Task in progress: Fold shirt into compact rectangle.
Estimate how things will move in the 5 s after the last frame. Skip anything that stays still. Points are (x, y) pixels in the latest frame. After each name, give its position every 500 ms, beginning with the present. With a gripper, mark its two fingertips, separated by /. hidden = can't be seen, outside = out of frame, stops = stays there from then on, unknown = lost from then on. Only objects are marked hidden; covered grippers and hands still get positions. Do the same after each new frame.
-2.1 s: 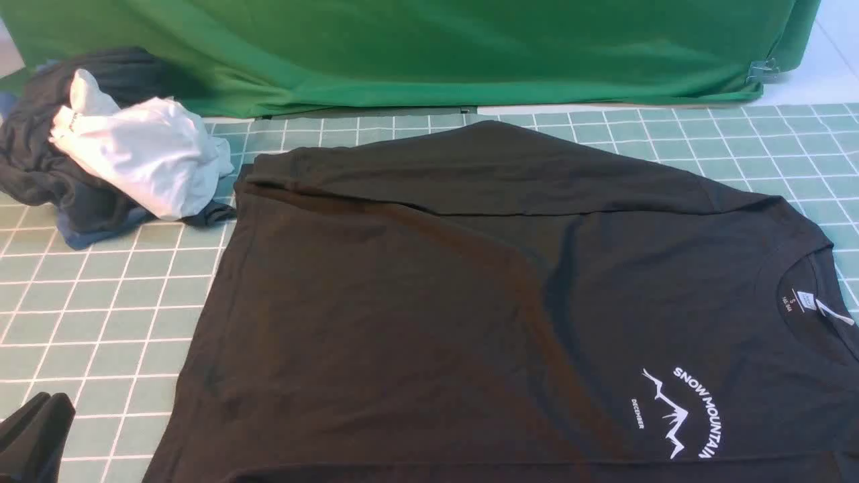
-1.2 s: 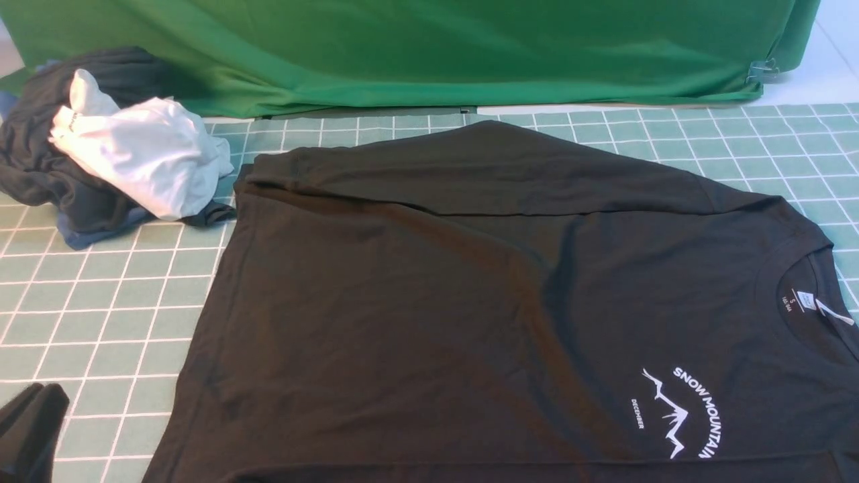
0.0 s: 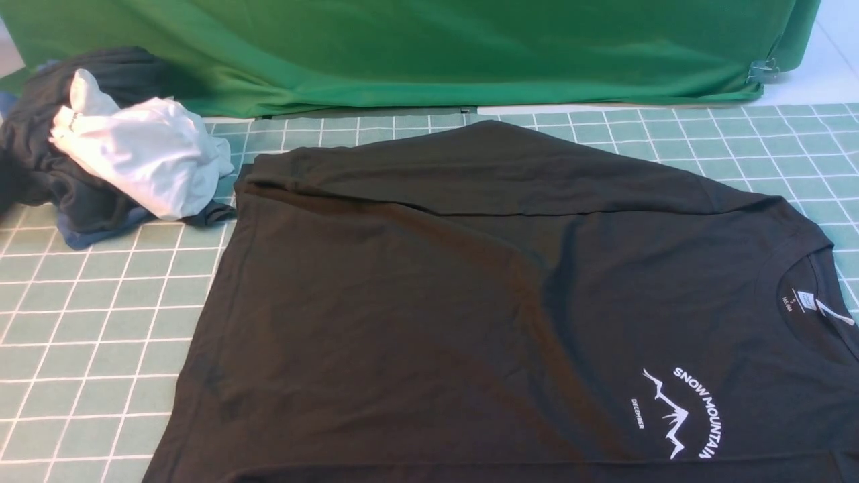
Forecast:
robot's left gripper: (36, 184)/(38, 183) (189, 469)/(190, 469) outside outside outside outside (216, 270)/(219, 271) (248, 221)/(251, 221) (262, 233)/(269, 234) (206, 201)/(252, 210) (231, 149)/(272, 141)

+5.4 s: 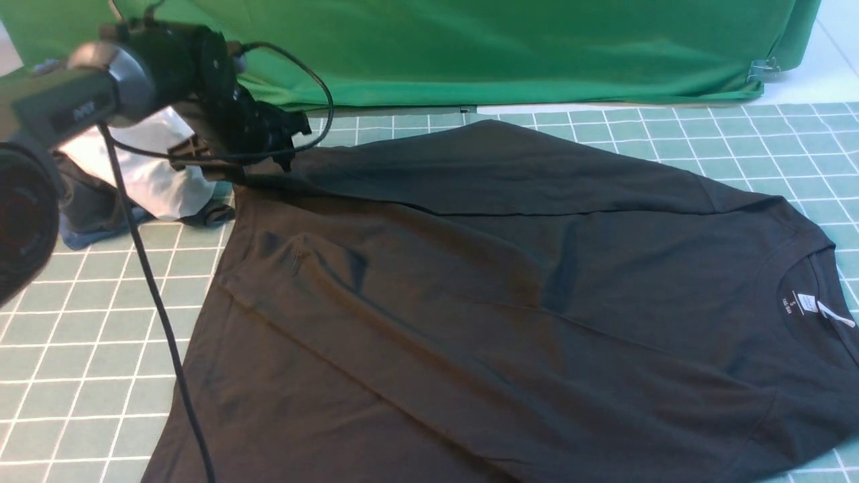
robot's left gripper: (252, 177)/(288, 167) (277, 183)/(283, 181) (268, 148)/(269, 147) (246, 182)/(247, 182) (236, 303)/(237, 303) (198, 379)/(252, 375) outside outside outside outside outside
robot's right gripper: outside outside outside outside (848, 255)/(851, 255) (846, 264)/(849, 264) (845, 266)/(850, 266) (844, 264)/(851, 264) (842, 344)/(850, 341) outside outside

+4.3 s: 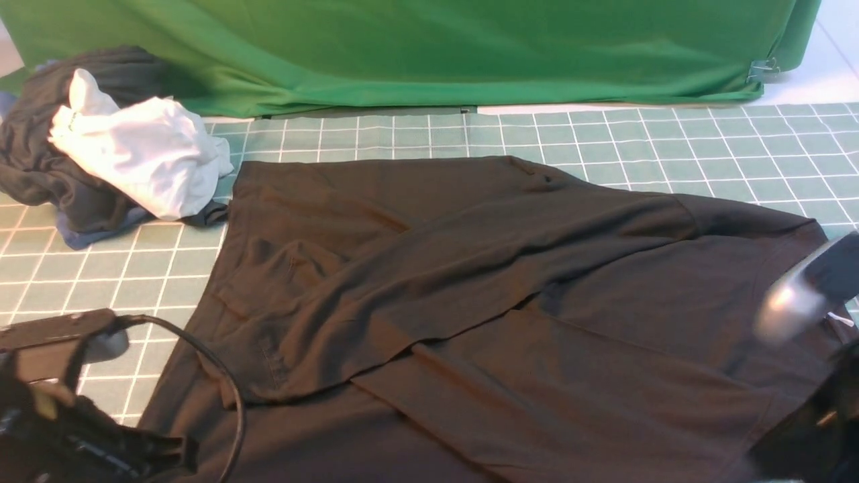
robot's left gripper: outside outside outside outside (153, 331)/(155, 331) (195, 353)/(197, 353) outside outside outside outside (227, 389)/(228, 390)
robot's right gripper: (739, 458)/(744, 451) outside outside outside (679, 438)/(681, 434) (665, 382)/(667, 379) (655, 396)/(657, 393) (649, 393)/(651, 390) (645, 389)/(647, 386) (644, 388)/(647, 385) (634, 364)/(636, 361)

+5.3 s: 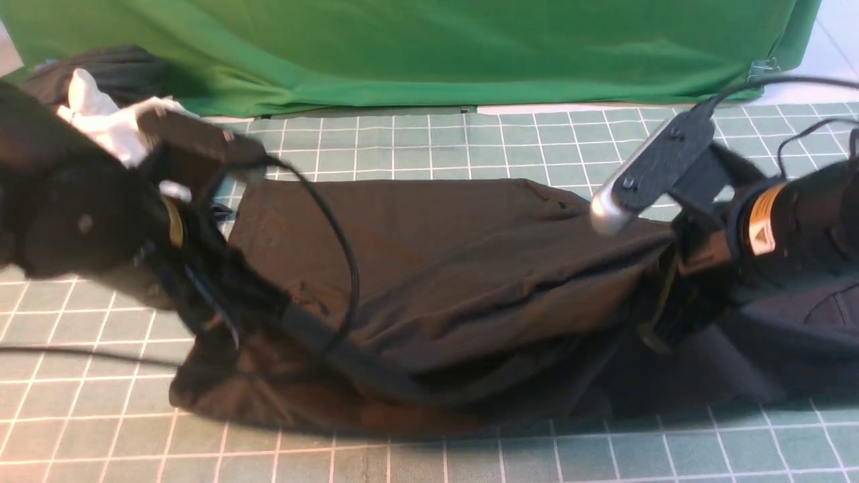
black long-sleeve shirt: (494, 309) (499, 282) (502, 256) (506, 260) stops
robot's left gripper: (225, 287)/(226, 287) (208, 169)/(209, 169) (228, 167)/(229, 167) (231, 167)/(243, 167) (249, 150)/(258, 149) (346, 241)/(346, 241) (335, 286)/(335, 286) (334, 271)/(334, 271) (334, 271)/(334, 271) (334, 269)/(334, 269) (251, 218)/(251, 218)
robot's right gripper: (626, 289)/(629, 287) (607, 203)/(609, 201) (574, 173)/(576, 171) (550, 167)/(568, 155) (577, 136)/(596, 124) (527, 186)/(528, 186) (538, 153)/(539, 153) (524, 127)/(549, 114) (505, 184)/(518, 177) (534, 168)/(537, 166) (555, 117)/(584, 106)

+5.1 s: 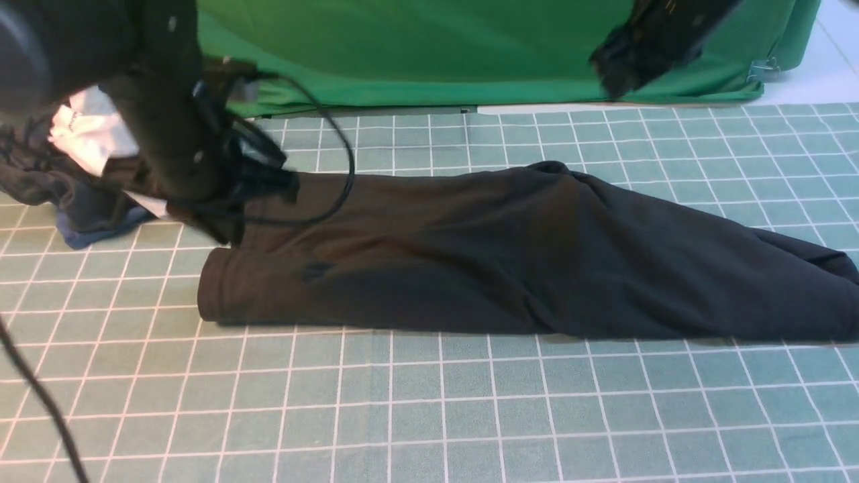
black long-sleeve shirt: (511, 258) (511, 258) (512, 258) (498, 268) (475, 283) (440, 302) (433, 307) (433, 332) (432, 364) (427, 365) (432, 361)
robot's left gripper: (234, 240)/(234, 240) (223, 283)/(227, 282) (189, 287)/(259, 283) (235, 317)/(251, 315) (183, 326)/(187, 326) (124, 373)/(128, 373) (125, 372)/(129, 372) (99, 390)/(103, 390) (69, 408)/(93, 405) (70, 373)/(126, 365) (209, 417)/(209, 417)
robot's right gripper: (578, 83)/(590, 78) (686, 140)/(687, 140) (691, 214)/(693, 214) (679, 215)/(680, 215) (815, 278)/(828, 276) (779, 292)/(836, 294) (754, 312)/(759, 313) (818, 363)/(823, 364) (815, 360)/outside (710, 338)/(753, 331) (722, 352)/(726, 351)

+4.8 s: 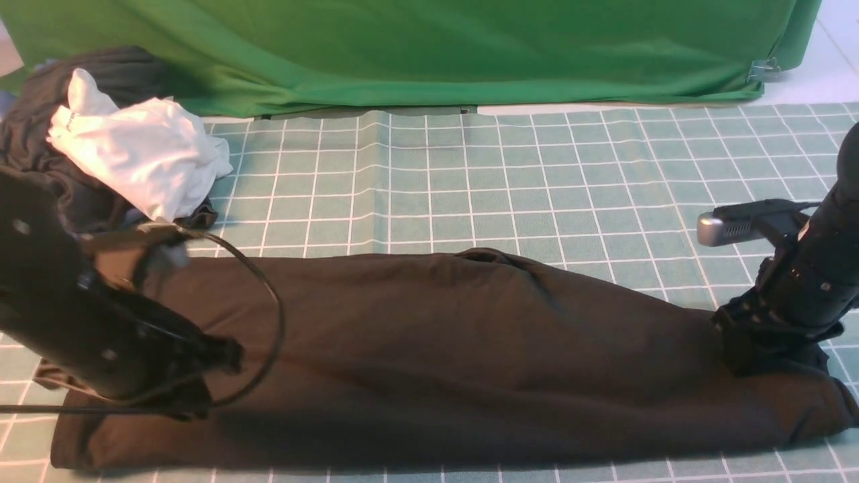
black long-sleeve shirt: (427, 365) (440, 354) (443, 360) (443, 360) (443, 360) (443, 360) (444, 359) (444, 358) (444, 358) (444, 358) (460, 350)
robot's left gripper: (194, 405)/(199, 404) (210, 425)/(210, 425) stops
robot's right gripper: (706, 361)/(735, 356) (757, 309)/(760, 308) (762, 377)/(800, 371) (753, 297)/(793, 290) (751, 335)/(786, 335) (720, 343)/(755, 341) (726, 321)/(736, 320) (782, 300)/(783, 300) (757, 333)/(787, 328) (755, 341)/(759, 341) (781, 315)/(784, 314)

